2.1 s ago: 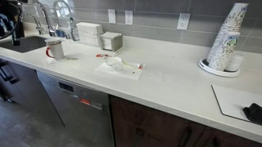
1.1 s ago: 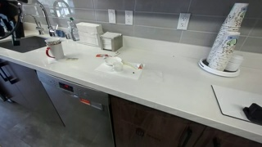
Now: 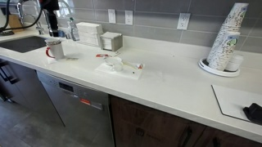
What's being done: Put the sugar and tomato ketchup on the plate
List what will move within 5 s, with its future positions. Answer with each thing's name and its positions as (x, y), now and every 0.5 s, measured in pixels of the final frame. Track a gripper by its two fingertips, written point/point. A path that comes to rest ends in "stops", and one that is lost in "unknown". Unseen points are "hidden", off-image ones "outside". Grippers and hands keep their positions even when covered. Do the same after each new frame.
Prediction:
gripper: (58, 37)/(56, 32) (78, 43)/(80, 40) (89, 47)/(93, 42) (95, 53)/(98, 48) (97, 56)/(99, 51) (99, 56)/(101, 50) (104, 58)/(105, 53) (105, 59)/(106, 55) (106, 57)/(106, 56) (105, 55)/(105, 55) (104, 52)/(104, 51)

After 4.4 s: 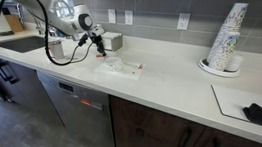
small white sugar packet: (106, 57) (108, 57) (111, 57) (112, 59) stops
gripper: (105, 56)/(105, 56) (103, 52)/(103, 52) (110, 52)/(110, 52) (114, 57)/(114, 56) (109, 56)/(111, 52) (101, 50)/(101, 44) (98, 49)/(97, 44) (97, 54)/(95, 49) (99, 57)/(97, 53) stops

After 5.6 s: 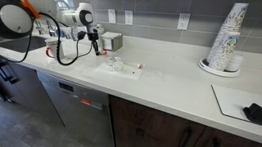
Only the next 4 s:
red ketchup packet: (102, 52) (107, 50) (111, 53) (112, 55) (112, 57) (114, 59) stops
gripper: (98, 55)/(98, 55) (103, 52)/(103, 52) (107, 56)/(107, 56) (108, 58)/(108, 58) (107, 59)/(107, 59) (109, 59)/(111, 57) (100, 52)/(103, 47) (87, 48)/(87, 43) (85, 44)/(80, 40)

